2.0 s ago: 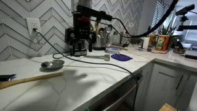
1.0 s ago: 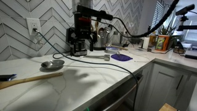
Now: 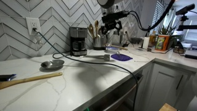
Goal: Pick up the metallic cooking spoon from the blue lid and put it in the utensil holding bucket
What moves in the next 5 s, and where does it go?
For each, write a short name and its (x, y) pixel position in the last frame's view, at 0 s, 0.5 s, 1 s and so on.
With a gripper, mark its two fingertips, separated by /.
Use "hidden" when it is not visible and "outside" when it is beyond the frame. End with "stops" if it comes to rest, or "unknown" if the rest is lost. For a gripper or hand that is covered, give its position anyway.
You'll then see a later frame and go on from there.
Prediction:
metallic cooking spoon: (112, 49) (112, 49) (112, 49) (112, 49) (112, 49) (112, 49) (112, 49) (113, 49) (112, 48) (112, 46) (111, 36)
gripper: (118, 35)/(108, 39) (120, 35)/(110, 38) (119, 34)/(110, 38) (117, 36)/(108, 38) (113, 41)/(105, 41) (111, 44)/(104, 43) (108, 45)/(104, 45) (106, 45)/(104, 45) (106, 44)/(106, 44) (106, 43)/(105, 43) (104, 31)/(103, 31)

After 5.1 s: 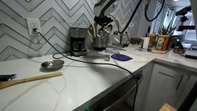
metallic cooking spoon: (111, 34) (109, 25) (110, 25) (110, 29) (107, 33) (106, 35) (105, 36) (105, 36) (105, 36) stops
gripper: (103, 29)/(103, 29) (103, 16)/(103, 15) (108, 9)/(108, 9) (109, 11)/(109, 10) (108, 13)/(108, 12) (108, 17)/(108, 17) (107, 20)/(107, 20) (107, 23)/(106, 23) (106, 26)/(106, 26) (106, 27)/(106, 27) (106, 28)/(106, 28)

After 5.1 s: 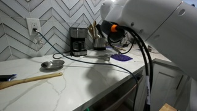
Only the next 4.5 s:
gripper: (106, 28)/(106, 28) (106, 28)/(106, 28) (108, 32)/(106, 28) (108, 32)/(104, 26) (107, 29)/(102, 24) (112, 26)/(106, 22) (113, 25)/(105, 21) (111, 23)/(102, 20) (111, 26)/(101, 22) (115, 27)/(105, 24)

